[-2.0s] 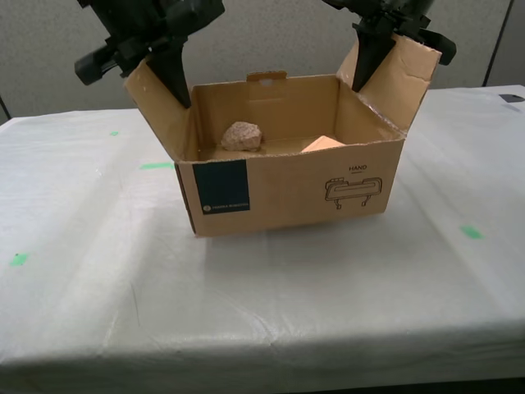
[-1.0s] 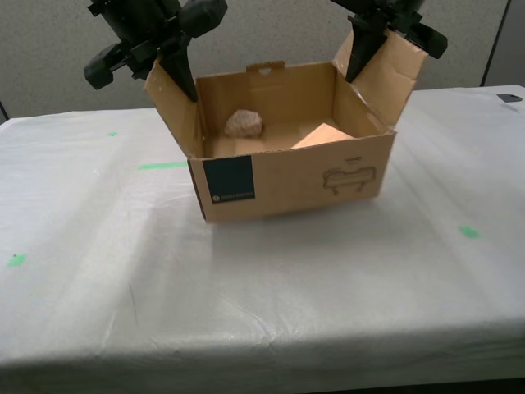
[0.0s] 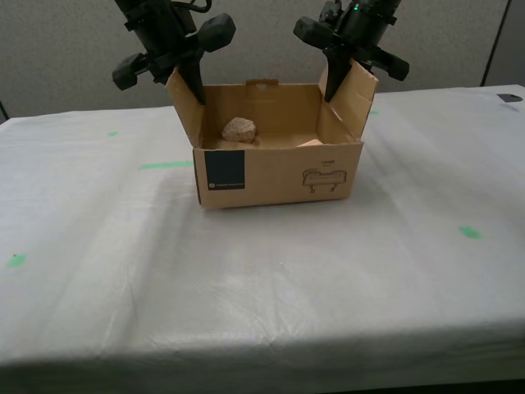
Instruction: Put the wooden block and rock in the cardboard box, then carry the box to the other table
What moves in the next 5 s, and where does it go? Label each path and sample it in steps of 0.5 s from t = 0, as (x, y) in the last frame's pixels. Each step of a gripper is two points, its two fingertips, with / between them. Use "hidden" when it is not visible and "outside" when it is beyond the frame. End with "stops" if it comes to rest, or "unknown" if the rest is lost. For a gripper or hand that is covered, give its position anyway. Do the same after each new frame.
brown speckled rock: (240, 130) (244, 135) (244, 133) (245, 132) (249, 140) (251, 144) stops
left gripper: (200, 105)/(204, 103) (202, 112)/(206, 111) (201, 111)/(205, 110) (204, 106)/(209, 104) (191, 108)/(224, 102) (182, 109)/(231, 100) (181, 94)/(231, 82) (182, 73)/(229, 57) outside outside outside
right gripper: (326, 101)/(331, 103) (327, 102)/(331, 103) (326, 101)/(330, 103) (327, 102)/(331, 103) (314, 100)/(339, 104) (304, 98)/(344, 105) (304, 83)/(350, 90) (308, 63)/(354, 70) outside outside outside

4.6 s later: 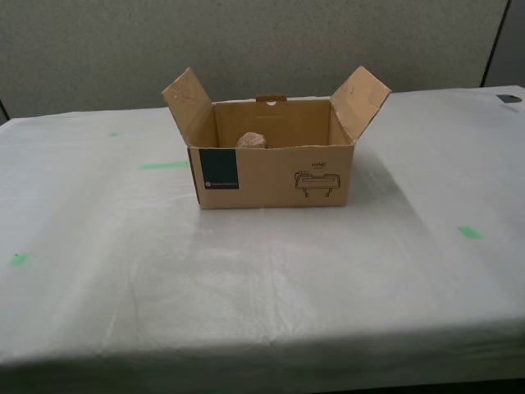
left gripper: outside outside outside (11, 63)/(37, 41) (30, 87)/(91, 70) (34, 83)/(95, 64) stops

